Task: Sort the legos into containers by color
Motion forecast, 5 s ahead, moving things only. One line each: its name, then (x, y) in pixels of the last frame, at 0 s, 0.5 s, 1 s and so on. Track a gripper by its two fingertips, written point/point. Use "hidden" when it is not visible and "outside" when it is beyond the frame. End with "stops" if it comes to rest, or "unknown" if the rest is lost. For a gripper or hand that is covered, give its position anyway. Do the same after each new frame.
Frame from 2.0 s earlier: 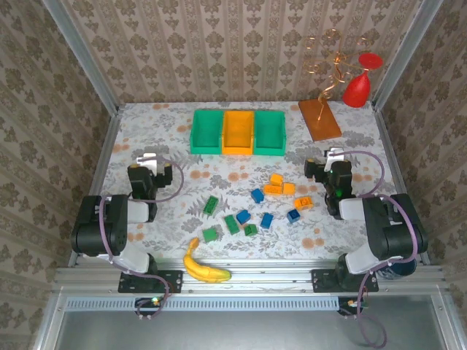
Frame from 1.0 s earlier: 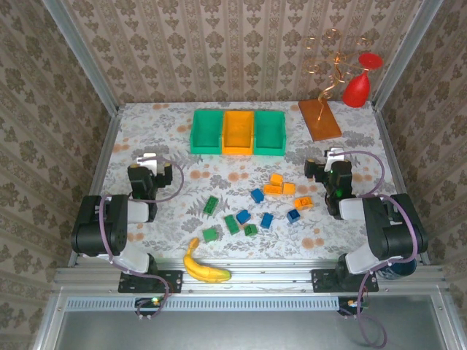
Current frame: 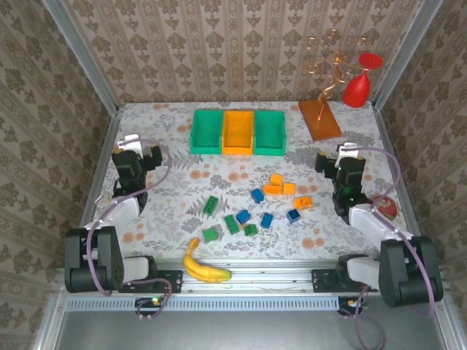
joined green-orange-green bins: (238, 133) (238, 133) (238, 133) (238, 133) (240, 133) (247, 141) (258, 144) stops
robot's left gripper: (125, 150)/(152, 145) (146, 130)/(170, 124) (178, 131)/(196, 130) (190, 133)/(200, 134) (193, 139)/(197, 139) (200, 145)/(202, 145) (210, 151)/(213, 151) (202, 151)/(216, 151) (185, 162)/(207, 162) (191, 194)/(213, 198) (193, 205)/(213, 209)
robot's right gripper: (324, 154)/(352, 157) (332, 163)/(359, 171) (322, 168)/(349, 177) (320, 170)/(348, 179) (321, 170)/(347, 180) (321, 169)/(348, 179) (322, 171)/(349, 181) (323, 177)/(349, 189) (322, 183)/(348, 196) (317, 186)/(344, 199) (315, 188)/(341, 199)

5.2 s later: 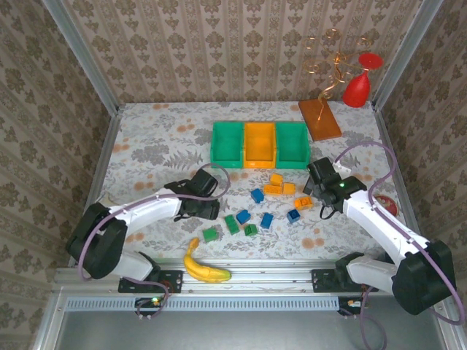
robot's left gripper: (193, 206)/(212, 211) (194, 208)/(211, 212) (198, 204)/(215, 208) (202, 204)/(213, 206) (203, 203)/(210, 204) (208, 179)/(215, 180) (219, 147)/(226, 148) (224, 142)/(231, 143) (223, 141)/(234, 143) (220, 136)/(235, 139) (201, 137)/(227, 139)
robot's right gripper: (315, 187)/(341, 199) (315, 187)/(341, 198) (314, 186)/(341, 198) (314, 185)/(340, 197) (313, 185)/(339, 196) (308, 184)/(335, 194) (301, 185)/(328, 194) (300, 185)/(326, 193) (299, 185)/(326, 193) (298, 185)/(325, 193) (285, 181)/(311, 186)

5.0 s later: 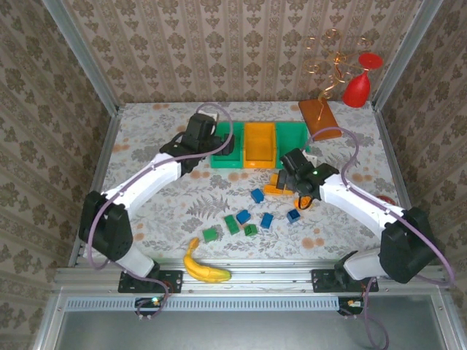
blue lego brick: (257, 195) (257, 195) (257, 195) hidden hidden hidden hidden hidden hidden hidden (260, 155)
robot's left gripper: (202, 136)/(228, 139) (175, 162)/(202, 161) (166, 182)/(192, 178) (165, 184)/(191, 178) (165, 184)/(190, 178) (165, 184)/(191, 178) (163, 184)/(188, 178) (162, 184)/(187, 178) stops
robot's right gripper: (285, 181)/(312, 187) (262, 184)/(282, 184) (250, 196)/(266, 194) (249, 201)/(260, 199) (248, 201)/(257, 199) (245, 200)/(256, 197) (247, 194)/(255, 192) (256, 156)/(264, 156) (256, 144)/(264, 144) stops

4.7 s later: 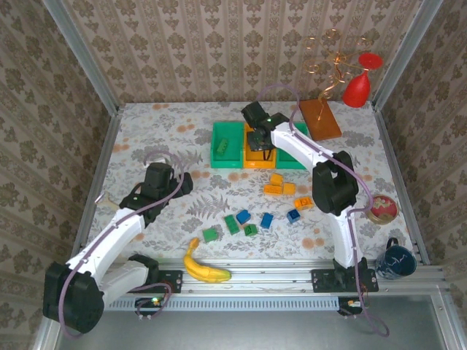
robot's right gripper: (258, 145)/(265, 144) (255, 147)/(268, 146) (260, 145)/(276, 144) (274, 169)/(294, 171) (269, 175)/(287, 177) (271, 178)/(287, 179) (270, 179)/(286, 180) (272, 179)/(283, 180) (277, 172)/(288, 173) (288, 158)/(300, 159) (293, 143)/(304, 144)

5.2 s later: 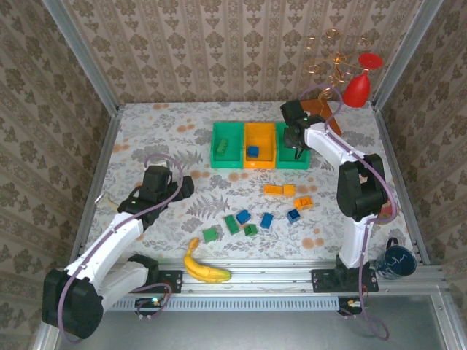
robot's left gripper: (162, 187)/(187, 182) (170, 193)/(195, 192) (185, 207)/(210, 215) (186, 220)/(210, 232) (188, 225)/(212, 237) (195, 225)/(214, 235) (198, 225)/(210, 231) (201, 228)/(208, 230) (199, 214)/(207, 216) (210, 166)/(218, 167) (223, 143)/(231, 145)
robot's right gripper: (293, 142)/(303, 143) (289, 141)/(307, 142) (295, 146)/(320, 151) (301, 159)/(328, 167) (305, 162)/(332, 173) (305, 162)/(332, 173) (305, 164)/(332, 174) (305, 164)/(332, 174) (305, 164)/(331, 175) (302, 172)/(329, 181) (295, 183)/(323, 190)

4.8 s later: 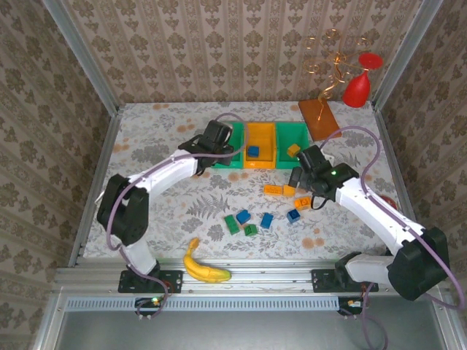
robot's left gripper: (220, 149)/(227, 152) (226, 138)/(233, 141) (224, 139)/(235, 142) (218, 137)/(234, 142) (199, 147)/(224, 152) (182, 157)/(208, 158) (182, 157)/(208, 158) (182, 157)/(209, 158) (182, 157)/(208, 158) (173, 162)/(200, 161) (171, 164)/(197, 162)
robot's right gripper: (298, 180)/(325, 188) (292, 186)/(319, 193) (288, 197)/(314, 203) (284, 208)/(307, 212) (284, 213)/(303, 217) (280, 216)/(297, 219) (279, 216)/(294, 218) (280, 212)/(294, 214) (282, 212)/(290, 213) (267, 177)/(275, 177) (256, 148)/(264, 147)

